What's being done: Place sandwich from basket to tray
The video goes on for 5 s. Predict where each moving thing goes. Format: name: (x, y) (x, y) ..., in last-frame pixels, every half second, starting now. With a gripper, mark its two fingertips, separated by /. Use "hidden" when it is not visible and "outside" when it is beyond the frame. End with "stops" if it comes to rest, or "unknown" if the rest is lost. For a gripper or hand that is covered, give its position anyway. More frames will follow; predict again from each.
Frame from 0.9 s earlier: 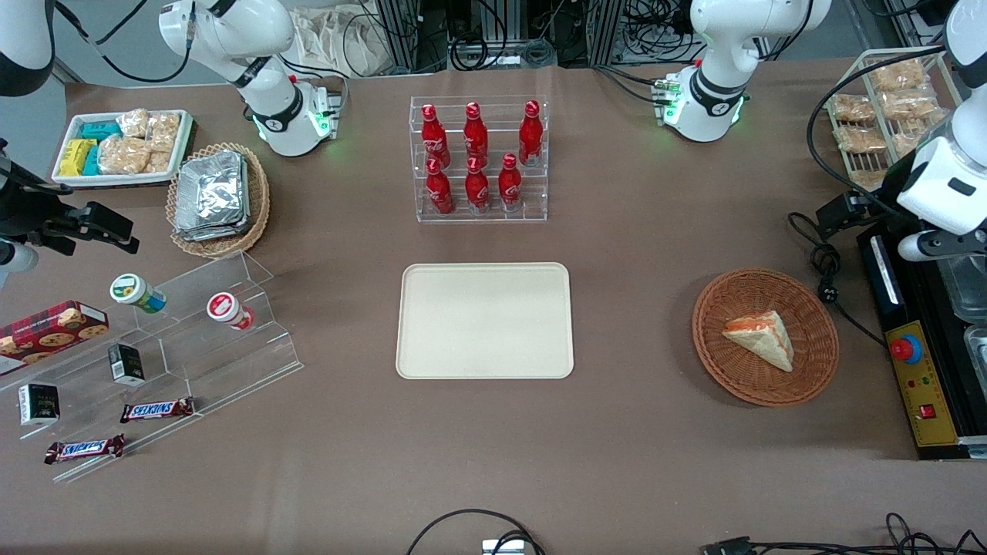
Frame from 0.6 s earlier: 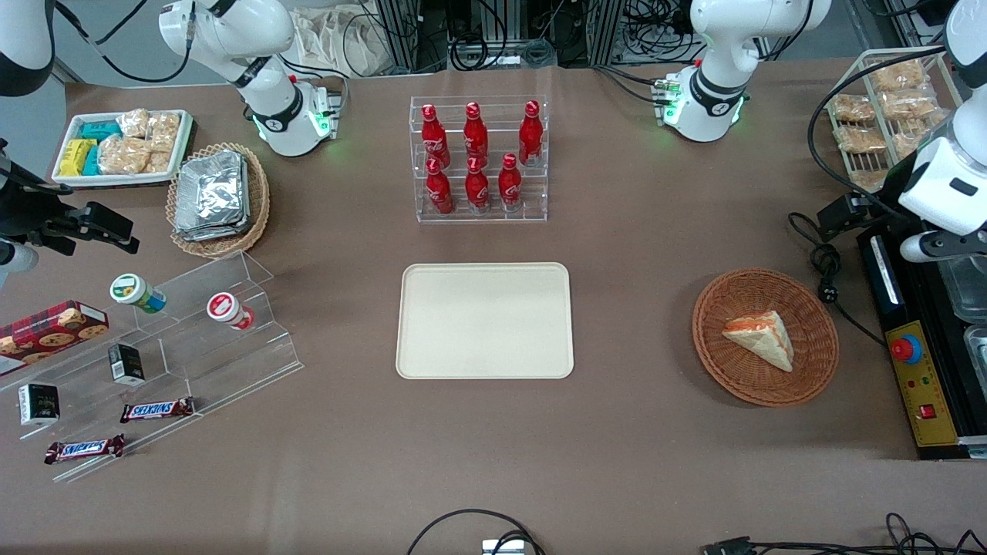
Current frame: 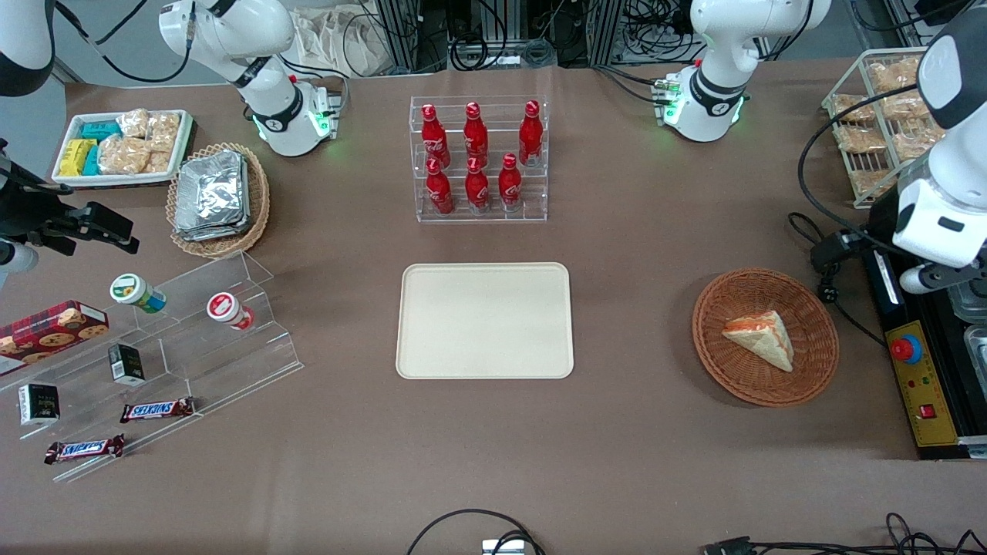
triangular sandwich: (763, 338) (763, 338) (763, 338) (763, 338) (763, 338) (763, 338) (762, 338) (782, 329) (729, 310) (641, 288) (560, 296)
gripper: (817, 266)/(873, 250) (798, 321)/(831, 284) (778, 344)/(801, 306) (773, 341)/(794, 304) (758, 347)/(778, 311) (752, 345)/(769, 313) (751, 334)/(759, 322) (776, 320)/(785, 311) (748, 297)/(759, 295) (635, 245)/(647, 245) (560, 265)/(570, 266)

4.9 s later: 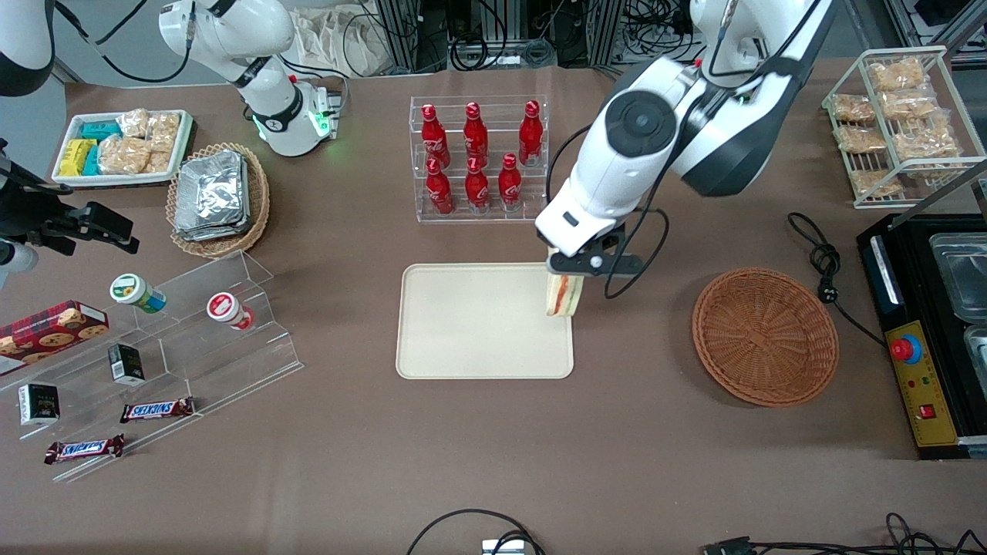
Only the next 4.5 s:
triangular sandwich: (563, 287) (552, 316) (551, 324) (550, 332) stops
gripper: (564, 252)/(575, 252) (559, 286)/(568, 288) (547, 307)/(555, 308) (550, 310)/(559, 311) (550, 315)/(559, 315) (538, 321)/(567, 321) (538, 331)/(582, 332) (579, 350)/(627, 353) (687, 337)/(743, 335) (773, 265)/(833, 259)

